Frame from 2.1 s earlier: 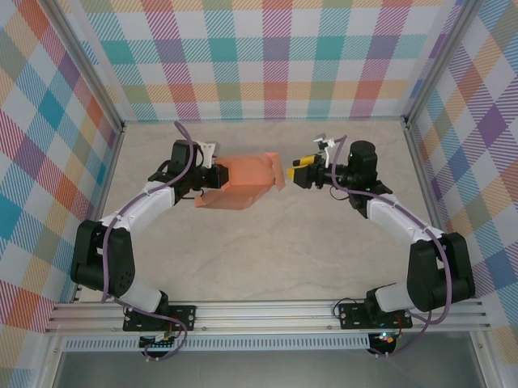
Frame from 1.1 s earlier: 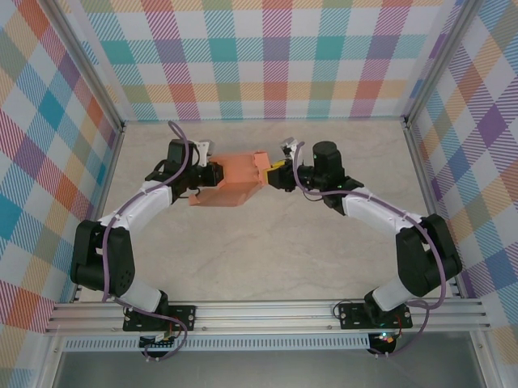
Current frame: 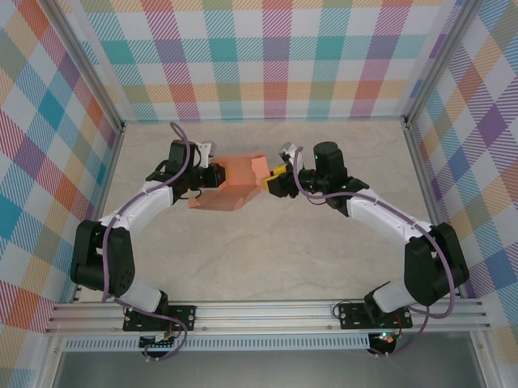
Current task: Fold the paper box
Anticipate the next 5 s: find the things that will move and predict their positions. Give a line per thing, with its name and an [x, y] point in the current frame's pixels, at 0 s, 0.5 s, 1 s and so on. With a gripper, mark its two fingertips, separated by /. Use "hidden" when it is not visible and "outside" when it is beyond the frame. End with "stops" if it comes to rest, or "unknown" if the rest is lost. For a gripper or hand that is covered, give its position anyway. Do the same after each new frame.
salmon-pink paper box: [229, 181] [229, 181] [234, 179] [236, 178] [236, 180] [236, 181] [236, 182] [236, 182] stops
robot's right gripper: [263, 183]/[268, 176] [265, 183]/[269, 176] [283, 168]/[287, 161] [294, 161]/[299, 155] [278, 175]/[282, 169] [265, 178]/[268, 174] [257, 181]/[262, 174] [267, 179]/[272, 171] [277, 176]/[282, 167] [297, 165]/[304, 160] [284, 176]/[290, 172]

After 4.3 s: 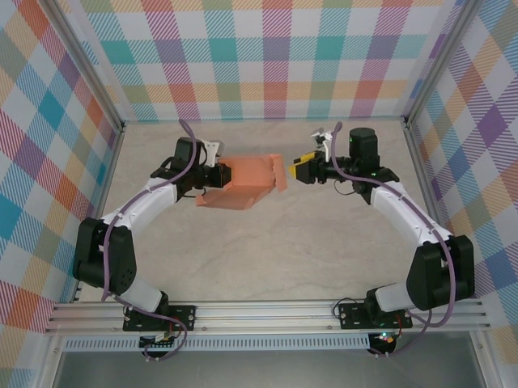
robot's right gripper: [289, 169]/[295, 163] [290, 171]/[297, 167] [282, 178]/[286, 174] [273, 184]/[275, 179] [266, 181]/[269, 177] [263, 185]/[268, 180] [265, 186]/[269, 181] [271, 182]/[276, 175] [306, 163]/[317, 159] [286, 178]/[293, 171] [277, 182]/[280, 175]

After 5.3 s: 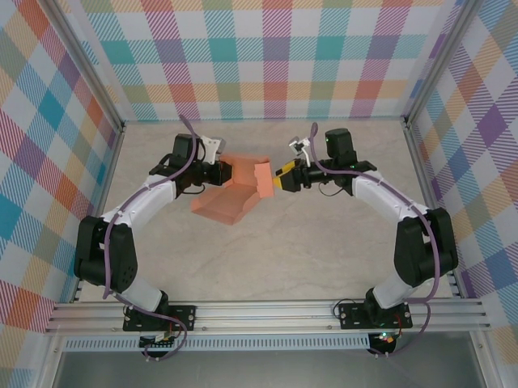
robot's left gripper: [232, 171]/[233, 171] [229, 170]/[230, 170] [228, 171]/[230, 171] [228, 172]/[229, 173] [229, 172]/[230, 172] [229, 172]/[230, 172] [229, 172]/[230, 172] [229, 171]/[231, 171] [228, 170]/[229, 170] [226, 169]/[227, 169] [221, 168]/[222, 169]
robot's right gripper: [273, 182]/[276, 175] [265, 183]/[269, 176] [264, 190]/[269, 181] [265, 194]/[269, 185] [265, 201]/[268, 192] [265, 198]/[270, 189] [277, 189]/[281, 178] [273, 186]/[277, 180] [261, 187]/[268, 181] [257, 179]/[268, 174] [256, 174]/[268, 171]

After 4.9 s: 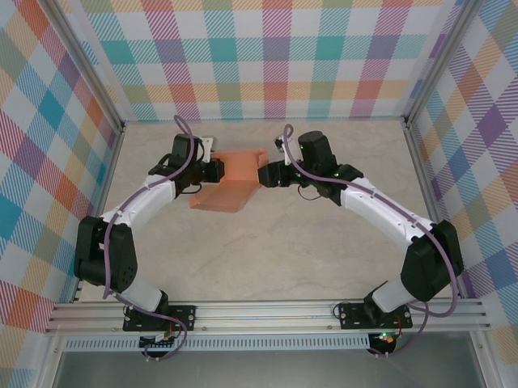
salmon-pink paper box: [231, 179] [233, 179] [235, 179] [235, 180] [234, 181] [234, 181] [235, 179] [233, 179] [234, 180] [238, 185] [245, 192]
robot's left gripper: [221, 169]/[222, 169] [219, 170]/[220, 170] [222, 171]/[223, 171] [224, 170]/[226, 170] [224, 170]/[225, 170] [224, 171]/[225, 171] [224, 171]/[225, 171] [221, 170]/[222, 170] [218, 172]/[219, 172] [223, 179]/[224, 179] [226, 185]/[227, 185]
robot's right gripper: [256, 174]/[268, 171] [255, 176]/[266, 172] [288, 158]/[300, 153] [280, 172]/[286, 169] [265, 174]/[270, 169] [263, 175]/[269, 169] [264, 173]/[270, 168] [257, 170]/[265, 167] [255, 168]/[264, 165] [255, 175]/[264, 172] [260, 180]/[266, 178]

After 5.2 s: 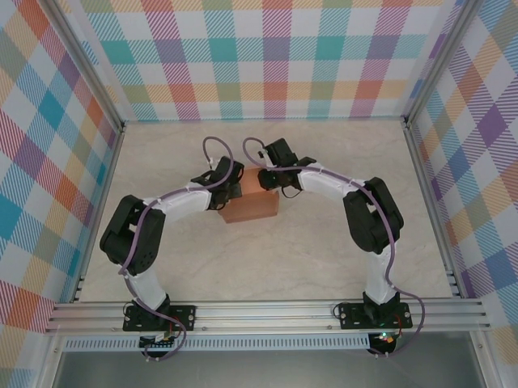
salmon-pink paper box: [248, 195] [255, 197] [261, 199] [268, 200] [268, 200] [269, 200] [269, 200] [269, 201] [269, 202] stops
robot's left gripper: [228, 187]/[230, 187] [236, 194]/[237, 194] [237, 196]/[239, 195] [239, 193]/[241, 193] [240, 193]/[241, 193] stops
robot's right gripper: [262, 180]/[268, 178] [271, 185]/[276, 184] [270, 188]/[281, 185] [274, 189]/[285, 184] [284, 188]/[293, 181] [295, 183]/[304, 178] [290, 180]/[297, 176] [280, 186]/[285, 183] [276, 190]/[283, 185] [279, 185]/[285, 183] [285, 185]/[286, 185]

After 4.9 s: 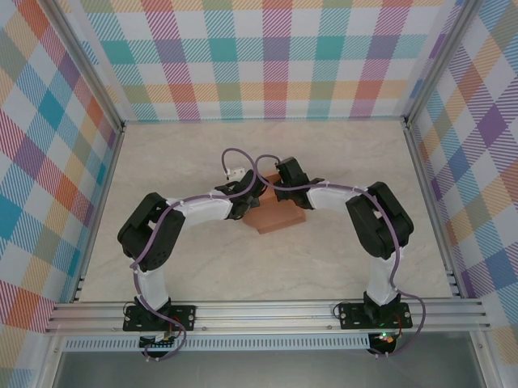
robot's right gripper: [284, 185]/[286, 185] [287, 184]/[293, 184] [290, 183]/[301, 182] [303, 175]/[316, 172] [290, 183]/[298, 177] [283, 186]/[287, 183] [280, 185]/[286, 183] [288, 183]/[289, 183] [288, 184]/[295, 183] [283, 189]/[294, 186] [299, 168]/[310, 159]

